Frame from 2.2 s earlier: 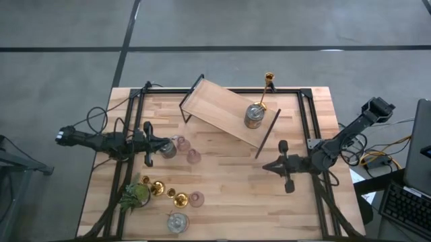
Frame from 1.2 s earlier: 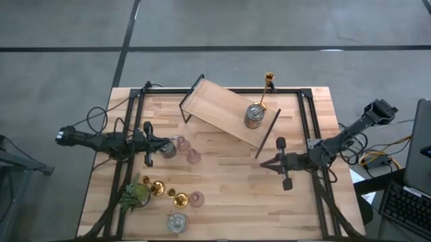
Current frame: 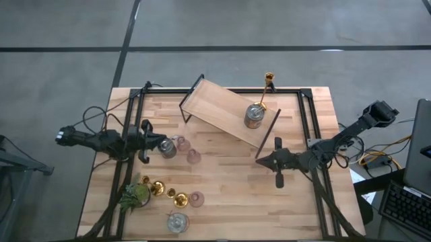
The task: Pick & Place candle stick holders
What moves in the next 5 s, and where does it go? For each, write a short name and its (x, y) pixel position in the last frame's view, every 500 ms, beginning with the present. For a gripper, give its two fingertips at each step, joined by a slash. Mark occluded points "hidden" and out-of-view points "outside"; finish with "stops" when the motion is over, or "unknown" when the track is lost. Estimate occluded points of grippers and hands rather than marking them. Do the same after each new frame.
pink glass candle holder: (193, 156) (193, 156) (193, 156) (193, 156) (193, 156) (193, 156) (195, 157) (197, 157) (199, 158) (201, 156) (204, 155)
robot's left gripper: (167, 137)/(167, 137) (172, 137)/(172, 139) (188, 147)/(189, 154) (195, 152)/(196, 159) (196, 152)/(197, 158) (196, 155)/(196, 155) (201, 156)/(201, 157) (202, 157)/(202, 158) (201, 157)/(201, 157) (201, 155)/(201, 155) (203, 153)/(203, 153)

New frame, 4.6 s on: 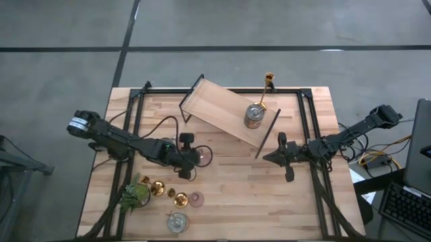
pink glass candle holder: (201, 156) (204, 155) (209, 150) (214, 146) (219, 139) (228, 130) (242, 129) (246, 129) stops
robot's left gripper: (200, 154)/(200, 154) (204, 153)/(204, 153) (207, 150)/(207, 150) (211, 144)/(211, 144) (215, 132)/(215, 132) (224, 127)/(224, 127) (237, 126)/(237, 126) (241, 126)/(241, 126) (243, 125)/(243, 125) (246, 125)/(245, 125) (247, 122)/(246, 124)

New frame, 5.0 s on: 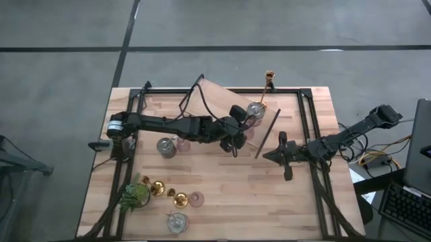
robot's left gripper: (247, 122)/(246, 124) (245, 116)/(244, 121) (238, 116)/(236, 124) (207, 132)/(207, 141) (173, 137)/(175, 146) (162, 141)/(164, 148) (167, 153)/(167, 161) (169, 176)/(167, 184) (171, 189)/(167, 196) (174, 191)/(170, 199) (176, 190)/(172, 198)

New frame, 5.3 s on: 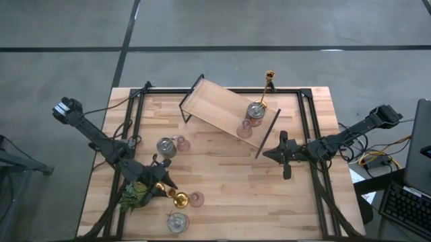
gold candlestick: (178, 198) (178, 199) (177, 200) (177, 201) (178, 201) (178, 201) (177, 200) (178, 187) (189, 148) (209, 98) (235, 85)
robot's left gripper: (177, 189)/(173, 197) (175, 193)/(175, 193) (174, 193)/(173, 195) (172, 182)/(169, 188) (173, 191)/(166, 202) (179, 195)/(173, 206) (178, 199)/(177, 202) (179, 187)/(179, 187) (177, 131)/(178, 132) (205, 84)/(205, 85) (234, 70)/(234, 71)

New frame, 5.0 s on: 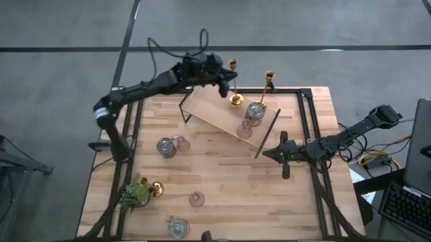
robot's left gripper: (234, 70)/(234, 71) (239, 72)/(240, 73) (239, 75)/(239, 76) (237, 76)/(237, 77) (236, 76)/(237, 80) (222, 85)/(224, 92) (203, 123)/(203, 125) (184, 145)/(183, 146) (183, 154)/(183, 154) (167, 148)/(167, 149) (157, 147)/(157, 147)

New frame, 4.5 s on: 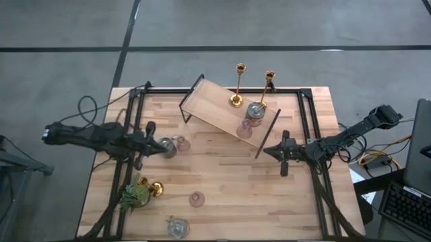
robot's left gripper: (167, 148)/(167, 149) (157, 147)/(157, 147) (161, 146)/(161, 147) (164, 147)/(164, 147) (167, 144)/(167, 145) (169, 144)/(168, 147) (165, 135)/(166, 139) (157, 142)/(159, 153) (159, 145)/(162, 156) (161, 139)/(165, 154) (166, 136)/(170, 152)

